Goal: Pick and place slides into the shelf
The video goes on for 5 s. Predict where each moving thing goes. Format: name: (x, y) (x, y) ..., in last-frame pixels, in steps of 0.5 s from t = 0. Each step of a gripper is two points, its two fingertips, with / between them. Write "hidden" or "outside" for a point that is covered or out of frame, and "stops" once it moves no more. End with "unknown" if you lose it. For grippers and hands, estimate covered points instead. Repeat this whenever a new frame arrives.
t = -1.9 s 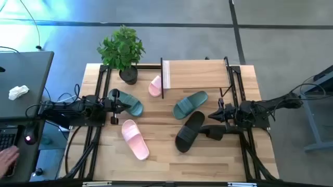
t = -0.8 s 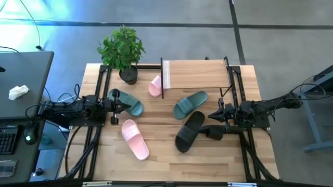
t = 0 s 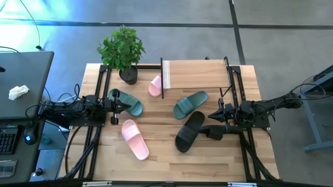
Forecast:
robot's left gripper: (132, 107)/(132, 107) (131, 103)/(131, 103) (127, 98)/(127, 98) (128, 100)/(128, 100) (129, 109)/(129, 109) (123, 108)/(123, 108) (122, 108)/(122, 109) (122, 108)/(122, 108) (126, 110)/(126, 110) stops
robot's right gripper: (208, 117)/(208, 117) (208, 117)/(208, 117) (208, 110)/(208, 110) (219, 101)/(219, 101) (215, 102)/(215, 102) (219, 105)/(219, 105) (227, 104)/(227, 104) (218, 124)/(219, 123) (235, 132)/(236, 130) (231, 131)/(234, 124) (232, 132)/(234, 125)

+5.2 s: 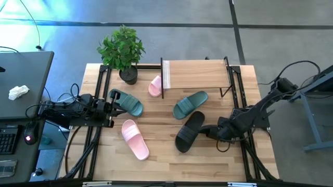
black slide sandal: (190, 131) (189, 131) (187, 133) (187, 133) (186, 133) (178, 131) stops
black slide sandal: (220, 131) (218, 130) (218, 128) (211, 115) (207, 113) (210, 127) (193, 145) (174, 153) (170, 149) (172, 150) (174, 148)
robot's right gripper: (230, 131)/(233, 123) (227, 132)/(228, 130) (221, 127)/(222, 125) (220, 113)/(220, 112) (218, 112)/(218, 110) (220, 126)/(220, 124) (206, 147)/(207, 146) (181, 156)/(181, 155) (178, 156)/(180, 153) (181, 156)/(183, 150) (190, 145)/(192, 137)

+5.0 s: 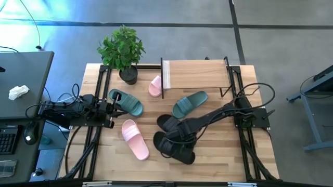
teal slide sandal: (190, 105) (190, 105) (190, 105) (190, 105) (190, 105) (190, 105) (191, 105) (194, 103) (198, 100) (201, 99) (196, 99)
robot's left gripper: (129, 113)/(129, 113) (129, 113)/(129, 113) (130, 114)/(130, 114) (130, 113)/(130, 113) (130, 113)/(130, 113) (130, 113)/(130, 113) (130, 113)/(130, 113) (130, 113)/(130, 113) (130, 113)/(130, 113) (129, 104)/(129, 104) (131, 98)/(131, 100)
robot's right gripper: (190, 145)/(192, 137) (191, 119)/(194, 111) (207, 121)/(210, 116) (196, 111)/(200, 107) (191, 107)/(194, 104) (188, 111)/(190, 108) (187, 110)/(188, 109) (187, 105)/(187, 105) (190, 105)/(190, 105) (191, 105)/(191, 105) (187, 105)/(187, 105)

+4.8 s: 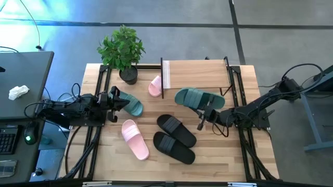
teal slide sandal: (199, 99) (191, 99) (184, 100) (176, 100) (175, 102) (175, 104) (173, 105) (172, 105) stops
robot's left gripper: (130, 101)/(130, 102) (137, 96)/(137, 100) (149, 103)/(149, 108) (150, 100)/(150, 106) (150, 98)/(150, 103) (150, 101)/(150, 107) (150, 102)/(150, 107) (151, 101)/(151, 106) (151, 101)/(152, 102) stops
robot's right gripper: (189, 107)/(189, 107) (173, 105)/(173, 105) (159, 109)/(159, 109) (166, 107)/(166, 107) (164, 112)/(164, 112) (164, 111)/(164, 111) (163, 112)/(163, 112) (161, 114)/(161, 114) (161, 114)/(161, 114) (167, 119)/(168, 114) (188, 125)/(193, 118)

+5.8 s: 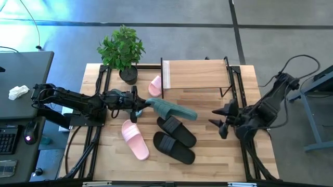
teal slide sandal: (171, 109) (171, 109) (171, 109) (171, 109) (171, 108) (175, 108) (186, 108) (196, 108) (200, 104) (201, 100) (200, 103)
robot's left gripper: (152, 103)/(152, 103) (152, 102)/(152, 103) (152, 103)/(152, 103) (152, 102)/(152, 103) (152, 103)/(152, 103) (151, 101)/(152, 106) (152, 102)/(151, 111) (152, 103)/(150, 112) (151, 103)/(150, 112) (151, 111)/(148, 118) (150, 111)/(148, 118)
robot's right gripper: (208, 120)/(211, 113) (199, 120)/(203, 113) (201, 124)/(205, 117) (193, 122)/(196, 114) (191, 118)/(194, 111) (194, 112)/(194, 111) (203, 116)/(203, 115) (213, 114)/(213, 114) (216, 107)/(216, 107) (214, 110)/(215, 110) (212, 117)/(214, 117)

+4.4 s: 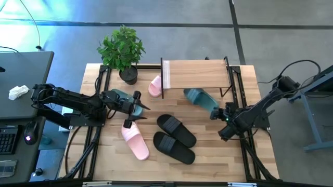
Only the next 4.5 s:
teal slide sandal: (201, 99) (200, 101) (201, 108) (201, 108) (201, 108) (201, 108) (201, 108) (203, 106) (204, 105) (204, 103)
robot's right gripper: (215, 108)/(215, 108) (212, 116)/(214, 116) (212, 124)/(217, 123) (210, 129)/(217, 127) (214, 142)/(218, 136) (220, 128)/(216, 123) (218, 122)/(213, 119) (220, 122)/(214, 120) (219, 120)/(213, 118) (214, 124)/(209, 120)

